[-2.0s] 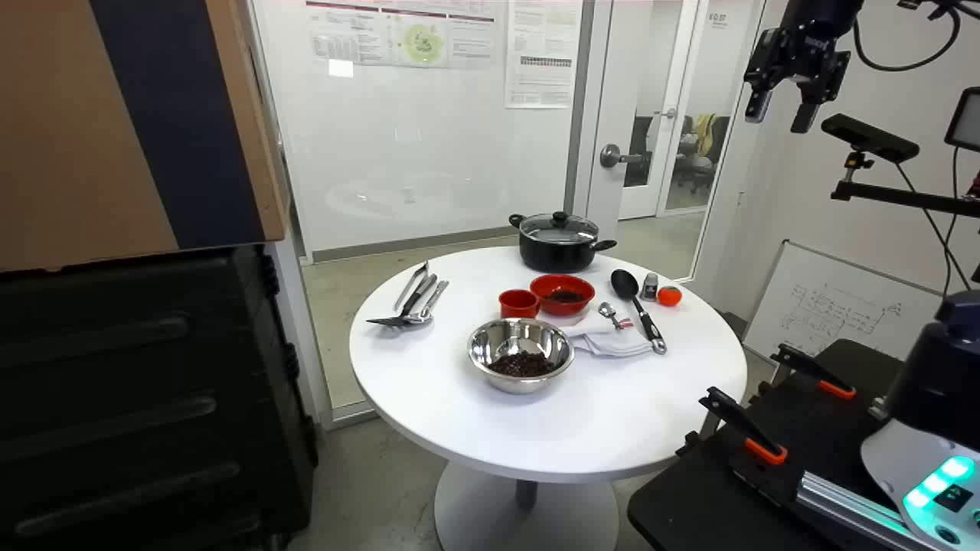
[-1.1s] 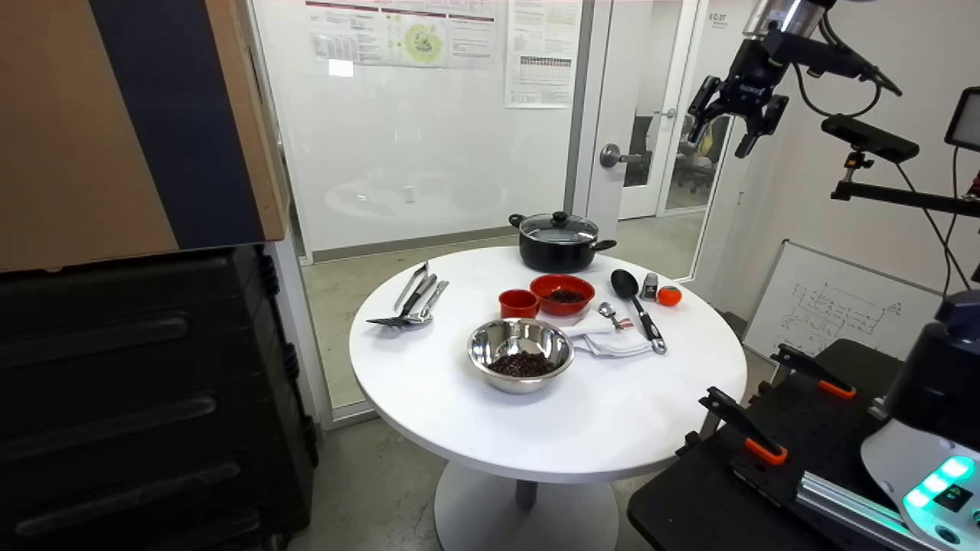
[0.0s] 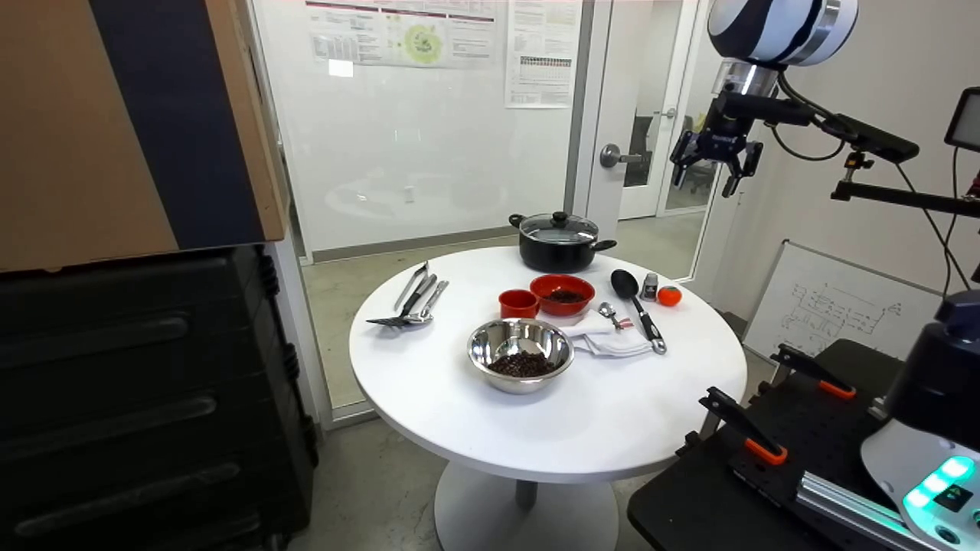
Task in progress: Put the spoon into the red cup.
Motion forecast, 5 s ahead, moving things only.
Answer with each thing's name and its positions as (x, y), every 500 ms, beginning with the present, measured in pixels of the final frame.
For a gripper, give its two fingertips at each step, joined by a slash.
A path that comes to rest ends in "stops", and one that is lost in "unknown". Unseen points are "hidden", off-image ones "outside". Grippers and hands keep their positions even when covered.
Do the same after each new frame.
gripper: (723, 197)/(679, 190) (703, 247)/(660, 243) (680, 284)/(638, 280) (672, 301)/(631, 298) (672, 301)/(631, 298) (666, 320)/(625, 319) (658, 323)/(618, 322) (647, 328)/(609, 326) (641, 329)/(605, 328) (628, 331)/(614, 330) (625, 329)/(618, 329)

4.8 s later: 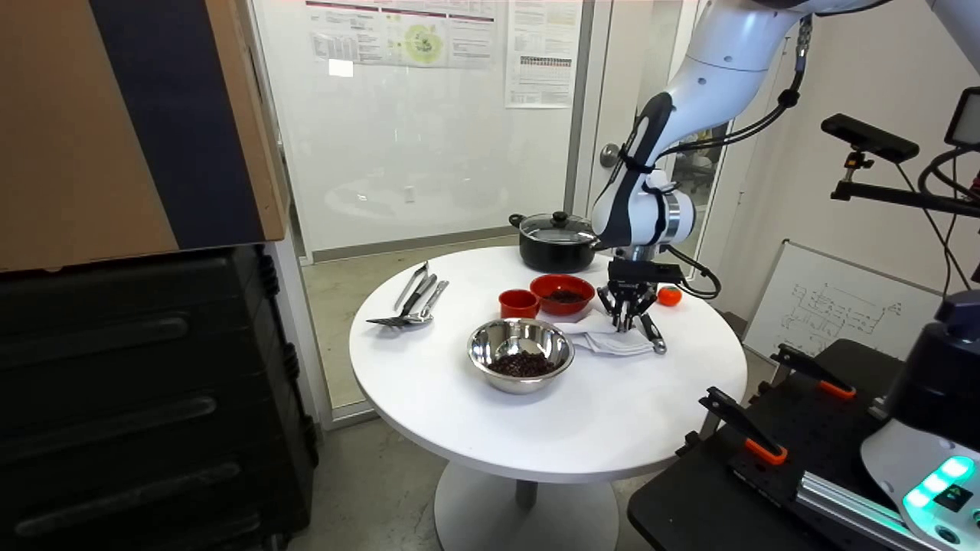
small metal spoon: (617, 317) (615, 300) (602, 283) (580, 272) (567, 269) (566, 269) (564, 269) (561, 278) (552, 292) (543, 293) (542, 298)
gripper: (624, 330)/(618, 330) (623, 317)/(617, 316) (622, 292)/(616, 292) (600, 282)/(595, 284) (591, 276)/(586, 279) (599, 278)/(595, 281) (601, 258)/(597, 260) (594, 268)/(591, 270) (584, 281)/(581, 283) (576, 279)/(574, 281) (575, 284)/(572, 286)

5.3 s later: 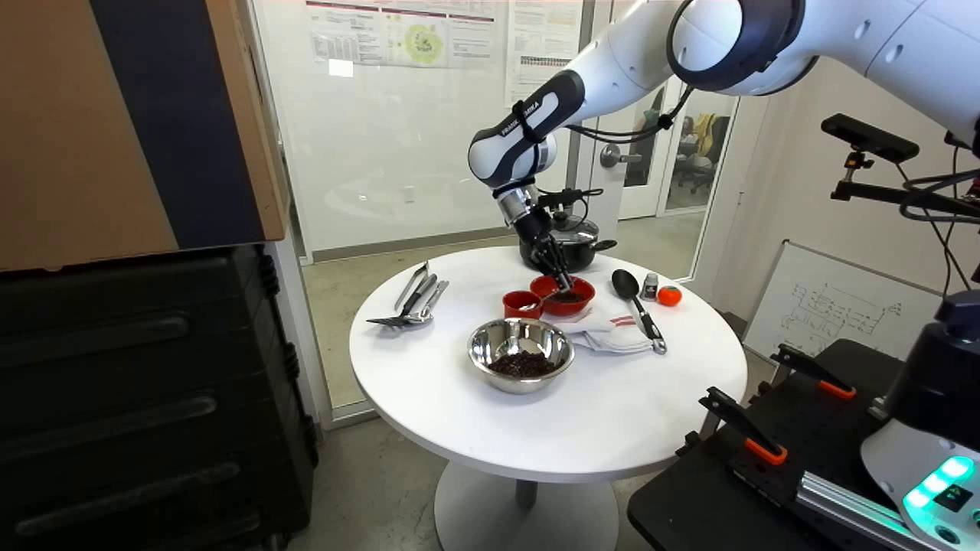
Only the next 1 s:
gripper: (572, 289)/(569, 290) (568, 286)/(557, 293) (563, 271)/(542, 277)

